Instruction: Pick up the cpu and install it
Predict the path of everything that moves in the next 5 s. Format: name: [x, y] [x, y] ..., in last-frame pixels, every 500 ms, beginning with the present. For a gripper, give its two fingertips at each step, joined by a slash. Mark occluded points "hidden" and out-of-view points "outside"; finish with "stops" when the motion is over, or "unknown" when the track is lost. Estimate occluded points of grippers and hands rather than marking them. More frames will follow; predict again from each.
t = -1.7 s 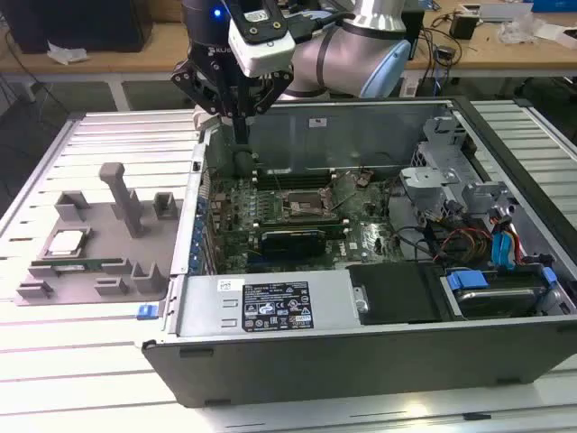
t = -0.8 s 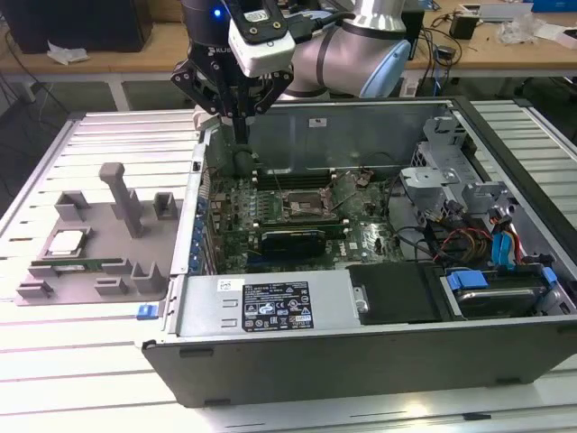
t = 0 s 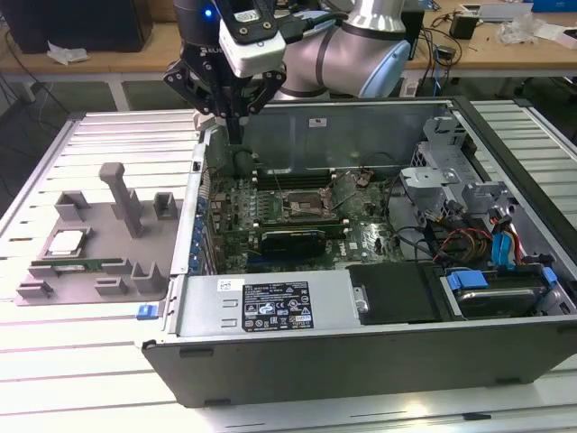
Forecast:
gripper: [240, 141]/[239, 141] [230, 141]/[230, 141] [224, 141]/[223, 141] [216, 141]/[215, 141] [209, 141]/[208, 141] [200, 141]/[200, 141] [188, 142]/[188, 142] [176, 142]/[176, 142] [162, 142]/[162, 142] [152, 142]/[152, 142] [142, 142]/[141, 142]

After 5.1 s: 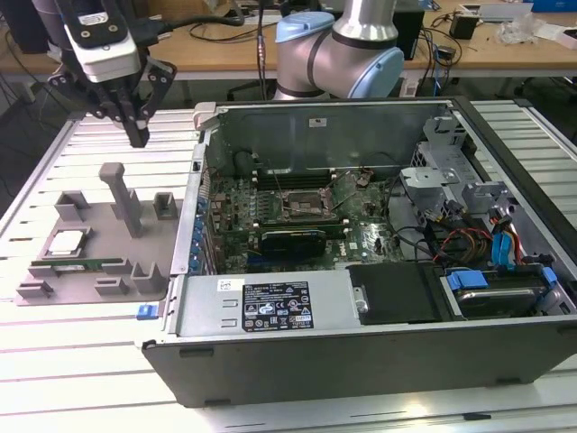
gripper: [139, 142]/[139, 142] [129, 143]/[128, 143] [112, 143]/[111, 143] [102, 143]/[102, 143] [95, 143]/[94, 143] [86, 143]/[85, 143] [76, 144]/[76, 144] [70, 150]/[69, 150] [58, 159]/[58, 159] [48, 164]/[48, 164] [40, 168]/[39, 168]

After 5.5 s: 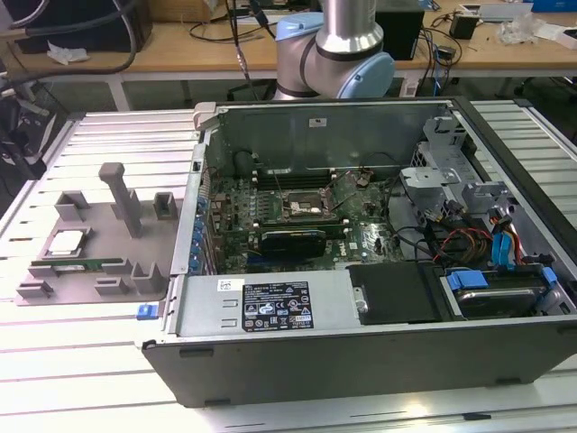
gripper: [37, 174]/[36, 174] [42, 180]/[41, 180] [46, 183]/[46, 183] [50, 187]/[49, 187] [50, 187]/[49, 187] [50, 187]/[49, 187] [49, 188]/[48, 188] [47, 189]/[46, 189] [45, 190]/[44, 190] [42, 191]/[42, 191] [40, 192]/[40, 192]

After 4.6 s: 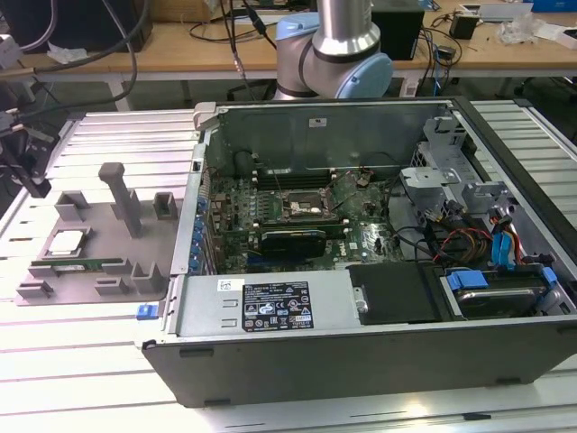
gripper: [42, 191]/[42, 191] [39, 193]/[39, 193] [36, 196]/[35, 196] [39, 203]/[39, 203] [44, 210]/[43, 210] [47, 215]/[47, 215] [51, 220]/[50, 220] [54, 225]/[54, 225] [57, 229]/[57, 229] [61, 235]/[61, 235] [62, 239]/[62, 239]

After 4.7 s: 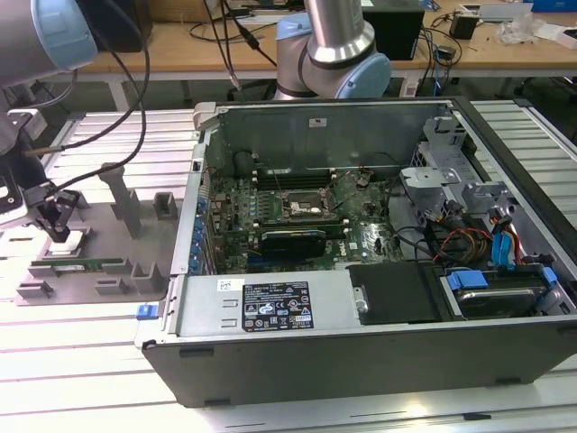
gripper: [62, 237]/[62, 237] [62, 240]/[62, 240] [62, 240]/[62, 240] [65, 240]/[60, 240] [72, 240]/[52, 240] [77, 239]/[45, 239] [79, 239]/[47, 239] stops

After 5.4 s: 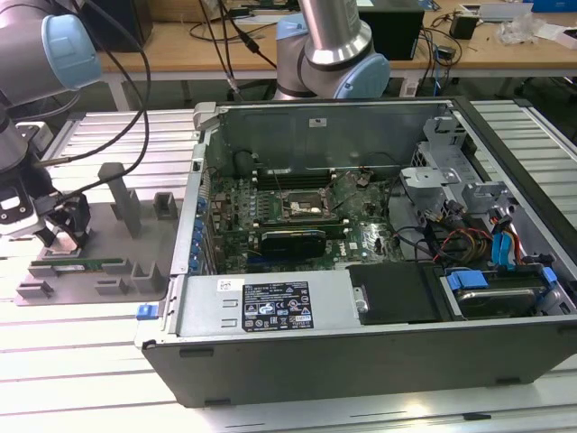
square silver CPU: [66, 242] [66, 242] [63, 238] [57, 231] [51, 225] [47, 219] [43, 215] [38, 209] [32, 201] [26, 193] [23, 188]
gripper: [80, 241]/[53, 241] [80, 241]/[53, 241] [78, 237]/[50, 238] [73, 229]/[44, 229] [68, 222]/[39, 222] [64, 216]/[35, 216] [62, 212]/[32, 212] [59, 208]/[29, 209] [55, 201]/[24, 202] [51, 196]/[20, 196] [36, 171]/[2, 172]

